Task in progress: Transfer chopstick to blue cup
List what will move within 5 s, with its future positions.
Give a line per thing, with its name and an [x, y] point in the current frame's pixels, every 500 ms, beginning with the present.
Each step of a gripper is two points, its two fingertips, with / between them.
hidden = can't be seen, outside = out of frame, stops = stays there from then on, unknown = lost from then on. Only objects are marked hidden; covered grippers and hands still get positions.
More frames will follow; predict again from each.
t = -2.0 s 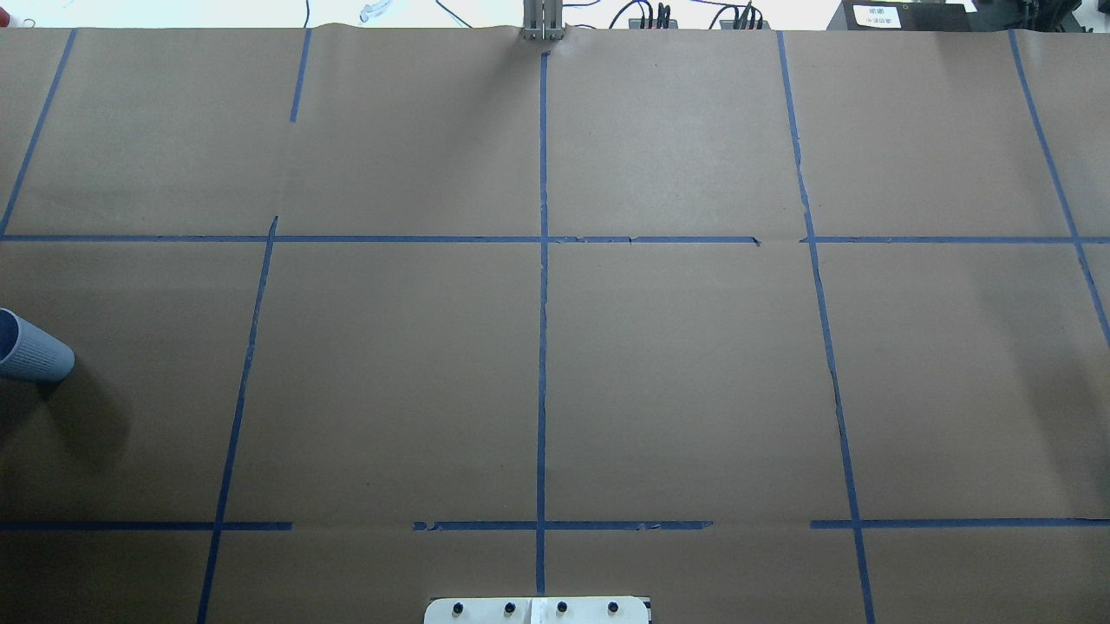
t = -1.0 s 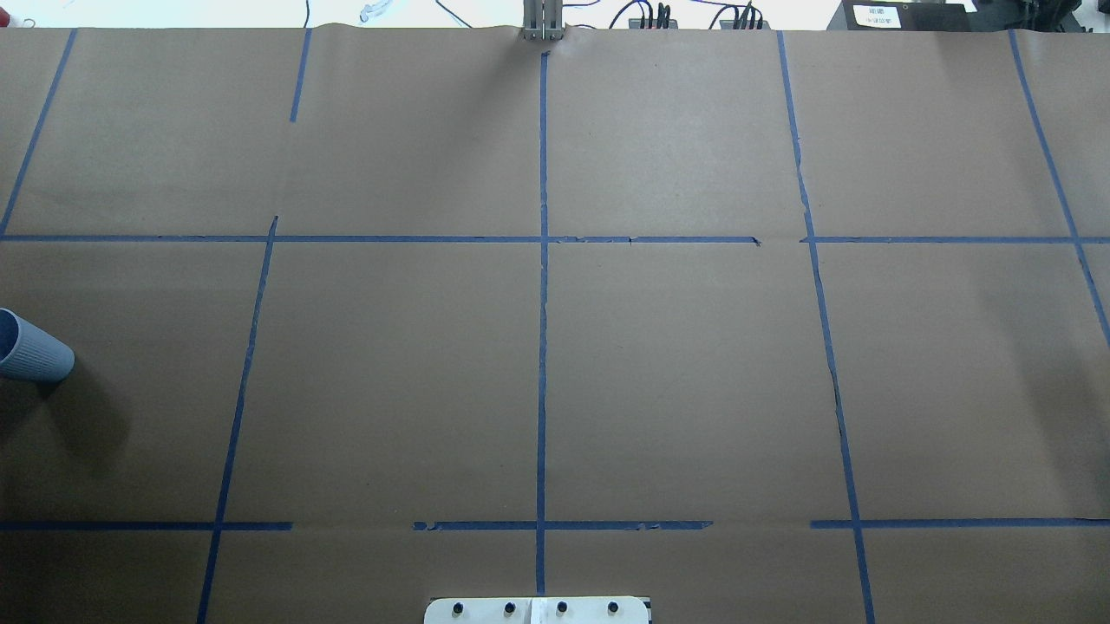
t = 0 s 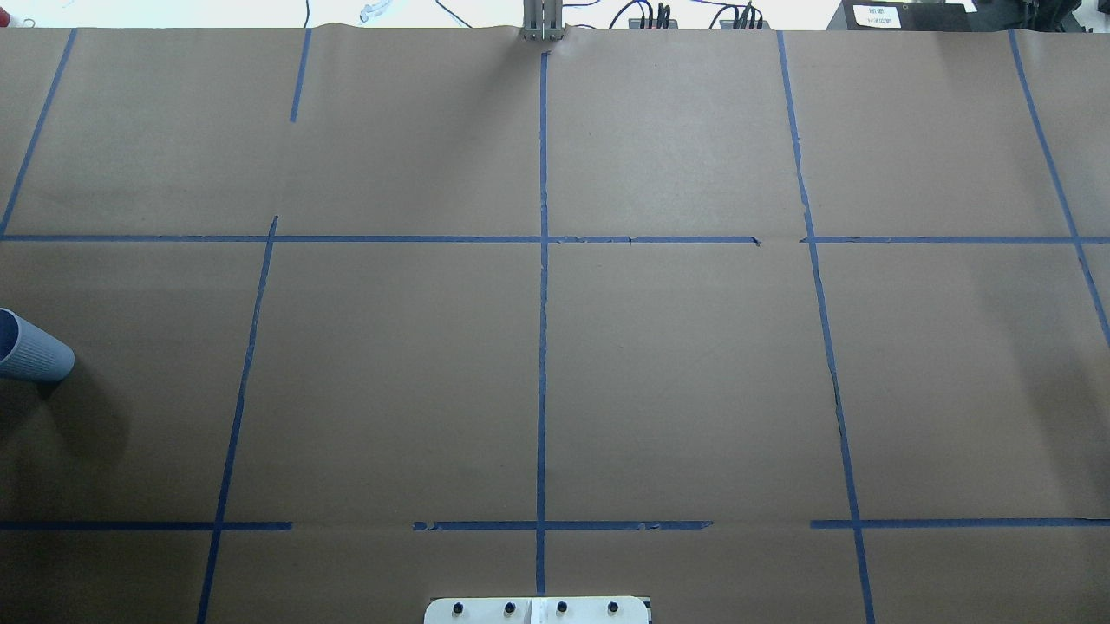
blue cup: [30, 347] [30, 347] [30, 347] [30, 347] [46, 335] [129, 270] [369, 277] [507, 324] [532, 341] stops
robot's left gripper: outside outside outside outside outside [87, 278]/[90, 277] [341, 276]/[344, 275] [474, 332]/[478, 332] [500, 348]/[504, 347] [510, 350]/[513, 349] [509, 346]/[535, 342]

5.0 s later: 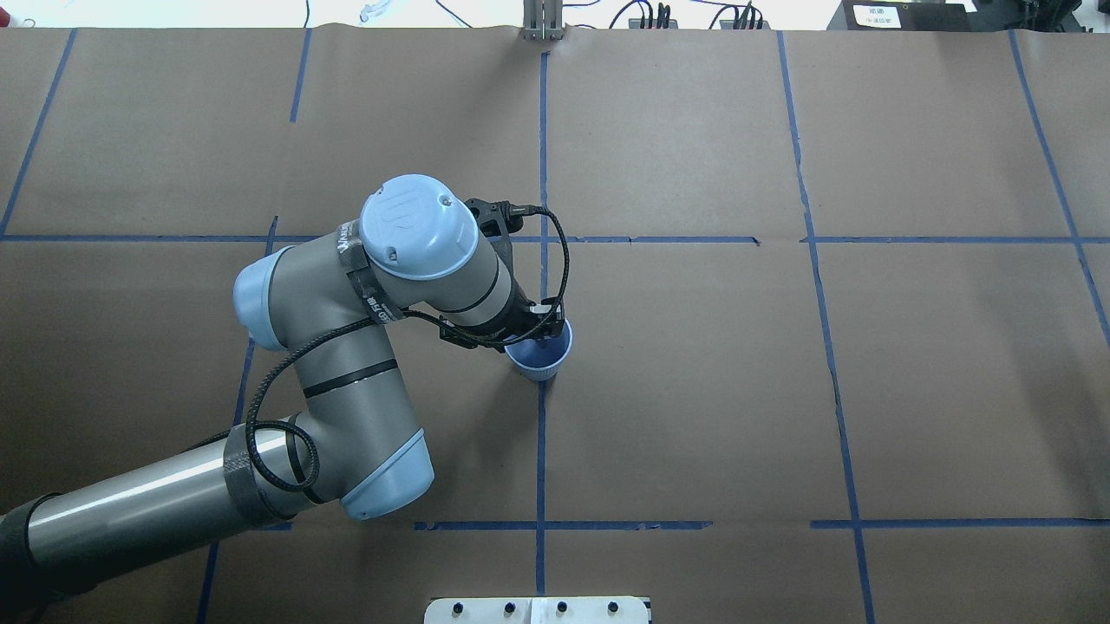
pink chopstick: hidden hidden hidden hidden hidden hidden hidden hidden hidden [1093, 166] [931, 201]
robot's left gripper: [509, 345]/[538, 341] [500, 330]/[567, 315] [486, 319]/[554, 303] [485, 319]/[552, 302] [485, 319]/[553, 302] [486, 318]/[554, 301] [485, 318]/[554, 301] [485, 319]/[554, 302] [484, 317]/[552, 300] [477, 308]/[545, 290] [401, 260]/[467, 246]
robot's right gripper: outside outside outside outside outside outside outside outside outside outside [985, 181]/[991, 183]

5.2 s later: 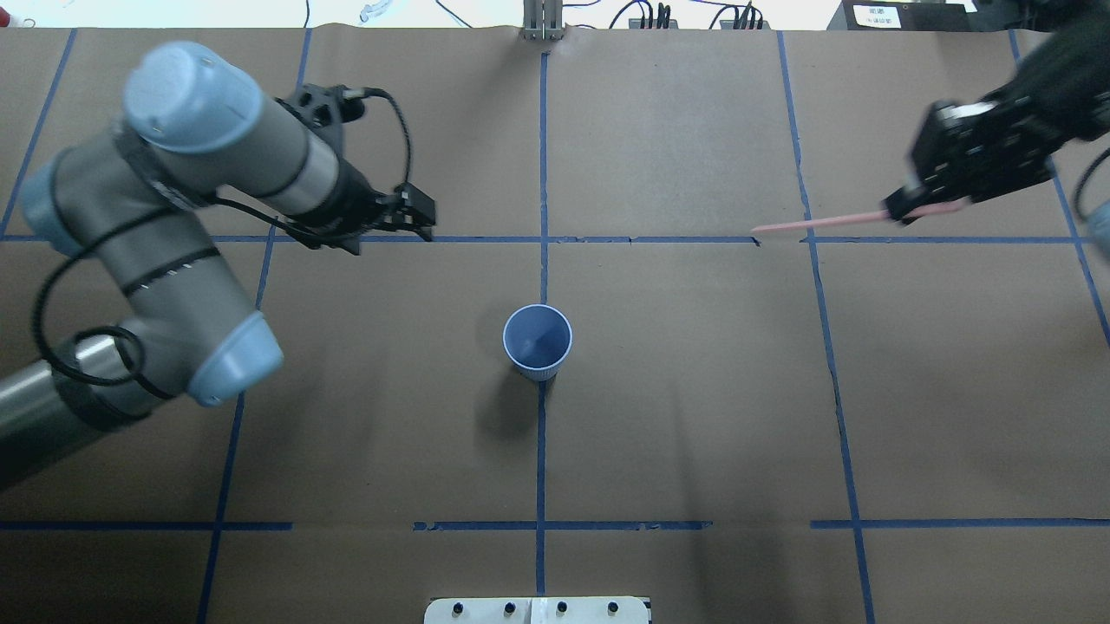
pink chopstick: [860, 217] [646, 296] [569, 313] [557, 325] [549, 347] [529, 367] stops
robot's left gripper: [360, 247]/[425, 234] [271, 239]/[336, 229] [264, 240]/[329, 230] [264, 240]/[329, 230] [264, 240]/[329, 230] [215, 247]/[280, 243] [40, 249]/[103, 263] outside outside stops
robot's right gripper: [885, 216]/[892, 218] [646, 300]/[653, 303] [570, 309]/[578, 313] [565, 325]/[572, 328] [564, 332]/[575, 337] [597, 262]/[655, 292] [831, 179]/[899, 204] [1055, 210]/outside outside outside outside

